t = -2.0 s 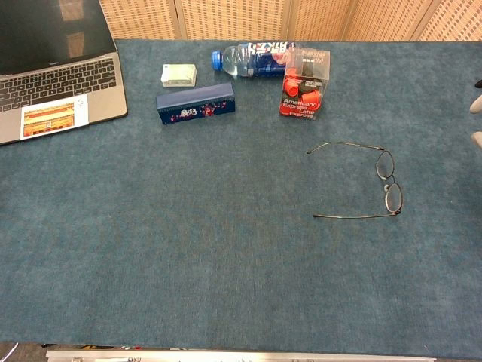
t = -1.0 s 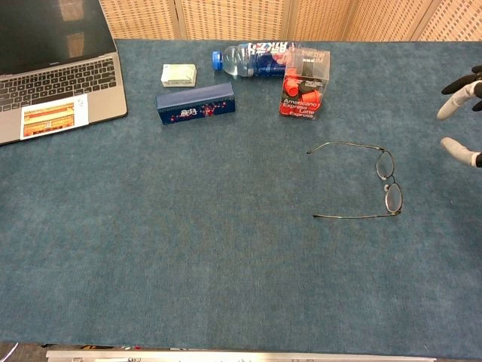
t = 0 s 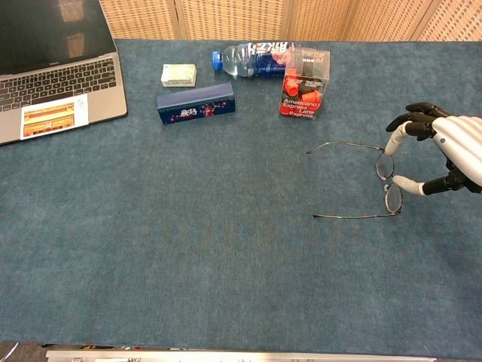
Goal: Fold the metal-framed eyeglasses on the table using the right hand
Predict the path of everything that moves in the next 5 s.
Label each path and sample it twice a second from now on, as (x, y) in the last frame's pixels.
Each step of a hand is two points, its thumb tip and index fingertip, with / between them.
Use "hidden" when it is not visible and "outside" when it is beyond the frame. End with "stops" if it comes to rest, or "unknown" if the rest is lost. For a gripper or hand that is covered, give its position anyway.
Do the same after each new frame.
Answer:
metal-framed eyeglasses: (363, 181) (363, 181) (363, 181) (363, 181) (363, 181) (363, 181) (363, 181) (363, 181) (369, 179) (395, 172) (403, 171)
right robot hand: (394, 179)/(388, 153) (387, 193)/(380, 169) (385, 198)/(376, 175) (390, 203)/(379, 182) (396, 209)/(385, 189) (401, 210)/(389, 189) (400, 206)/(388, 186) (389, 204)/(377, 183) (397, 208)/(386, 187) (401, 207)/(391, 187) (409, 202)/(399, 174)

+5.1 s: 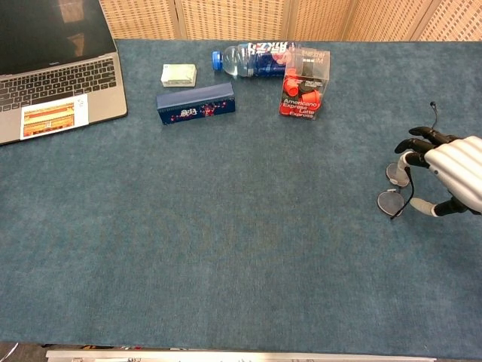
right robot hand: (411, 201)/(401, 170) (428, 185)/(419, 159) (429, 160)/(423, 130) (408, 156)/(402, 118) (393, 177)/(383, 136) (395, 186)/(385, 148) (397, 181)/(387, 144) (400, 176)/(392, 142) (403, 171)/(394, 136) (405, 163)/(397, 126) (413, 158)/(403, 121)

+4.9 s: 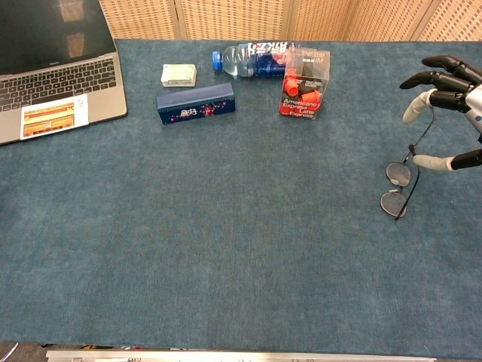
right robot hand: (414, 158)/(405, 121) (407, 157)/(397, 121) (407, 160)/(396, 125) (406, 160)/(394, 125) (399, 161)/(387, 128) (398, 165)/(385, 134) (400, 169)/(387, 138) (398, 167)/(386, 136) (398, 169)/(386, 139) (398, 170)/(386, 141) (396, 166)/(387, 138)

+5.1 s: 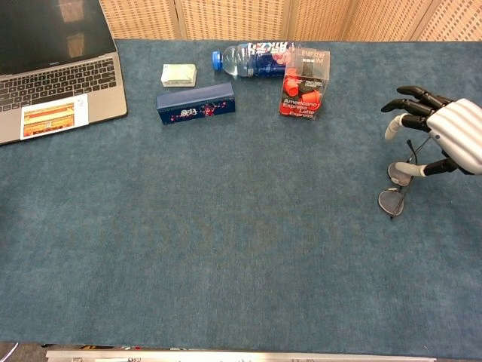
right robot hand: (396, 165)/(387, 138) (400, 154)/(392, 124) (401, 150)/(388, 123) (397, 153)/(379, 132) (398, 146)/(379, 126) (426, 115)/(411, 90) (462, 96)/(451, 69) (470, 89)/(465, 58) (457, 87)/(463, 44) (439, 84)/(447, 41) (418, 93)/(423, 50)

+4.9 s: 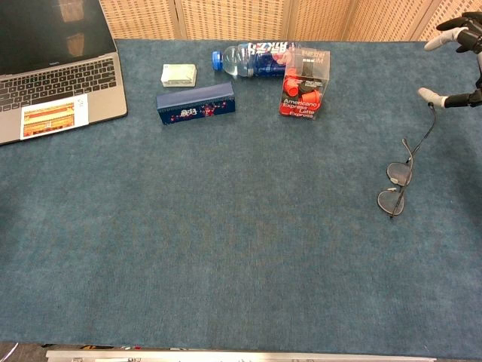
metal-framed eyeglasses: (403, 170) (401, 173) (398, 177) (397, 180) (397, 182) stops
right robot hand: (419, 91)/(426, 48) (410, 101)/(414, 58) (395, 118)/(395, 77) (385, 138)/(381, 98) (380, 155)/(374, 116) (378, 166)/(370, 128) (382, 164)/(373, 127) (394, 155)/(383, 116) (392, 166)/(375, 132) (394, 174)/(376, 141) (392, 176)/(375, 144)

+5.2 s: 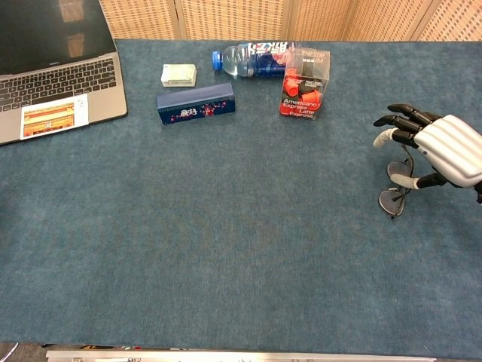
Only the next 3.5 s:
right robot hand: (392, 177)/(375, 146) (399, 172)/(384, 139) (398, 175)/(382, 142) (395, 183)/(380, 152) (394, 189)/(379, 158) (410, 172)/(397, 138) (443, 143)/(438, 102) outside

